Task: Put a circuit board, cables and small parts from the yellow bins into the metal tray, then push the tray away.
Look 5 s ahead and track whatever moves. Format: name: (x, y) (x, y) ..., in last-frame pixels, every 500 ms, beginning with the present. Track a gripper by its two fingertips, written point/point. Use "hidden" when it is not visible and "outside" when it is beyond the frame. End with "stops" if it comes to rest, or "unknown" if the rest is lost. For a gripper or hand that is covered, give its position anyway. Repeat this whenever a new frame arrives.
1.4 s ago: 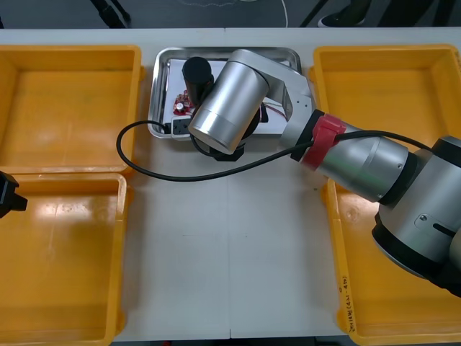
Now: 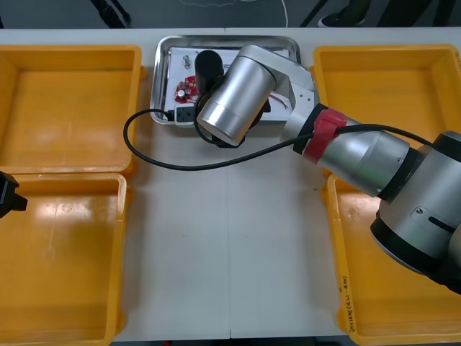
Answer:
robot's right gripper: (222, 127)/(223, 122) (223, 133)/(222, 114) (227, 133)/(226, 112) (224, 133)/(224, 111) (238, 133)/(243, 110) (280, 153)/(294, 133) (328, 166)/(348, 153) (366, 166)/(390, 159) (401, 196)/(427, 192) (406, 200)/(433, 199) (403, 200)/(430, 199)

